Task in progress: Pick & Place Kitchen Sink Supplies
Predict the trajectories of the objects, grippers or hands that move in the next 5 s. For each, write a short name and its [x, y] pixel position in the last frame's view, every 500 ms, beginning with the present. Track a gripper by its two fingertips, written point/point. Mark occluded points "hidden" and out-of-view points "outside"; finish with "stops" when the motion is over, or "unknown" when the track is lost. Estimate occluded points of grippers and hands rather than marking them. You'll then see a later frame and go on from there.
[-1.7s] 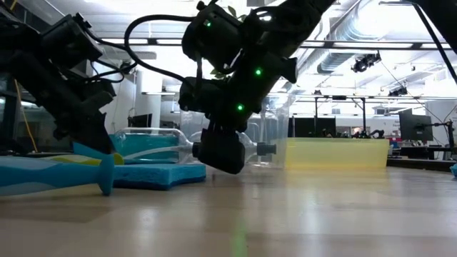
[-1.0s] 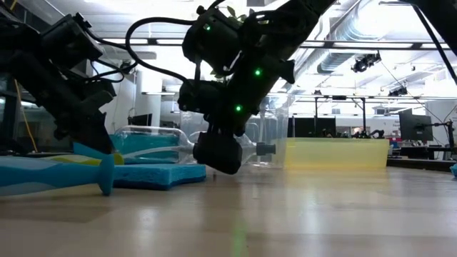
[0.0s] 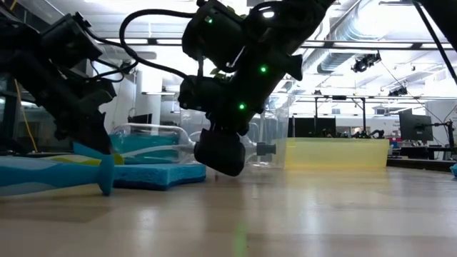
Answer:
clear pump bottle: [163, 146] [164, 137] [171, 103] [189, 32] [213, 21] [226, 49] [246, 64] [258, 79] [270, 93] [273, 100] [271, 104]
robot's left gripper: [113, 144]/[113, 144] [128, 104]/[128, 104] [125, 64]/[125, 64] [122, 53]/[122, 53] [124, 64]/[124, 64] [123, 65]/[123, 65] [121, 68]/[121, 67] [120, 69]/[120, 69] stops
robot's right gripper: [203, 159]/[206, 149] [212, 147]/[216, 139] [209, 129]/[213, 122] [223, 32]/[226, 30] [251, 32]/[251, 27] [261, 38]/[254, 30] [270, 48]/[262, 42] [280, 55]/[269, 51] [285, 59]/[274, 57] [285, 69]/[274, 68] [287, 74]/[274, 72]

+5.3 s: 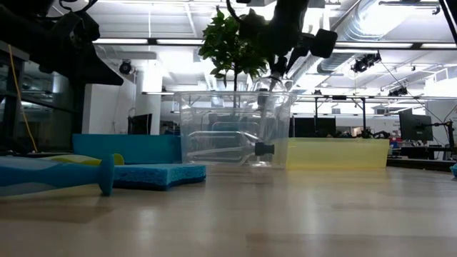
robot's left gripper: [119, 72]/[119, 72] [118, 75]/[118, 75] [118, 75]/[118, 75] [118, 75]/[118, 75] [118, 75]/[118, 75] [114, 81]/[114, 81] [116, 80]/[116, 80] [113, 84]/[113, 84] [111, 88]/[111, 87] [107, 92]/[107, 92] [107, 92]/[107, 92]
robot's right gripper: [286, 72]/[273, 68] [291, 65]/[275, 58] [301, 41]/[288, 30] [315, 33]/[315, 29] [345, 6]/[345, 17] outside outside outside outside outside outside

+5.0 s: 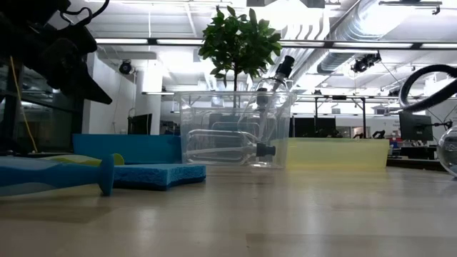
clear pump bottle: [453, 151] [453, 152] [451, 152] [431, 139] [399, 118] [306, 55] [239, 16] [228, 27] [229, 46] [230, 83] [227, 109]
robot's left gripper: [107, 92]/[107, 92] [107, 92]/[107, 92] [107, 92]/[107, 92] [107, 92]/[107, 92] [107, 92]/[107, 92] [107, 92]/[107, 92] [107, 92]/[107, 92] [106, 93]/[106, 93] [105, 95]/[105, 95] [102, 98]/[102, 98] [101, 106]/[101, 106]
robot's right gripper: outside outside outside outside outside [372, 61]/[374, 63] [280, 18]/[284, 26] [261, 47]/[263, 48] [261, 41]/[254, 35] [255, 55]/[248, 48] [258, 68]/[251, 61]

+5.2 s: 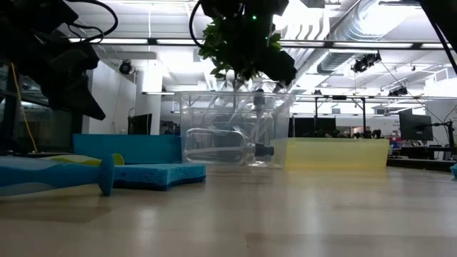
robot's left gripper: [101, 107]/[101, 107] [101, 107]/[101, 107] [101, 107]/[101, 107] [101, 107]/[101, 107] [100, 108]/[100, 108] [99, 109]/[99, 109] [99, 109]/[99, 109] [104, 104]/[104, 104] [116, 82]/[116, 82] [126, 70]/[126, 70] [119, 62]/[119, 62]
robot's right gripper: [258, 70]/[248, 61] [256, 65]/[246, 55] [253, 41]/[246, 30] [258, 10]/outside outside outside outside [328, 28]/[332, 28] [363, 75]/[366, 70] [363, 74]/[368, 71] [379, 101]/[384, 97]

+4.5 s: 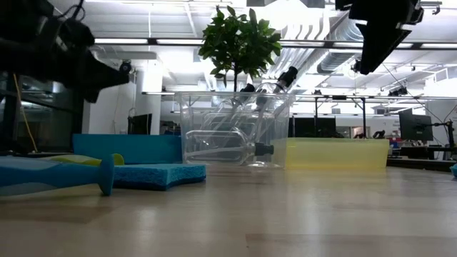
blue sponge: [455, 171] [455, 171] [455, 171] [455, 171] [455, 171] [455, 169] [456, 167] [456, 166] [453, 149] [426, 95] [382, 91]
robot's left gripper: [126, 70]/[126, 70] [119, 62]/[119, 62] [113, 68]/[113, 68] [109, 67]/[109, 67] stops
robot's right gripper: [363, 74]/[368, 71] [379, 101]/[384, 97] [444, 108]/[451, 103] outside outside outside outside outside outside outside [405, 96]/[405, 96]

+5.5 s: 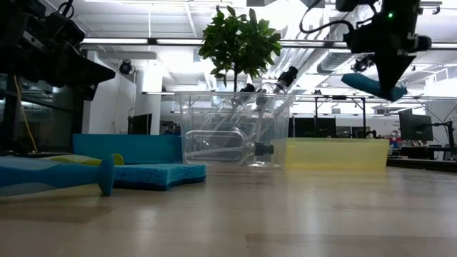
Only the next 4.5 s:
blue sponge: [374, 87] [352, 97] [335, 108] [340, 125] [344, 138] [345, 142] hidden hidden hidden hidden
robot's right gripper: [386, 93]/[386, 93] [356, 102]/[356, 102] [337, 115]/[337, 115] [346, 137]/[346, 137] [351, 144]/[351, 144] [353, 148]/[353, 148] [352, 148]/[356, 148] [344, 141]/[355, 141] [345, 119]/[356, 120] [358, 112]/[369, 114]

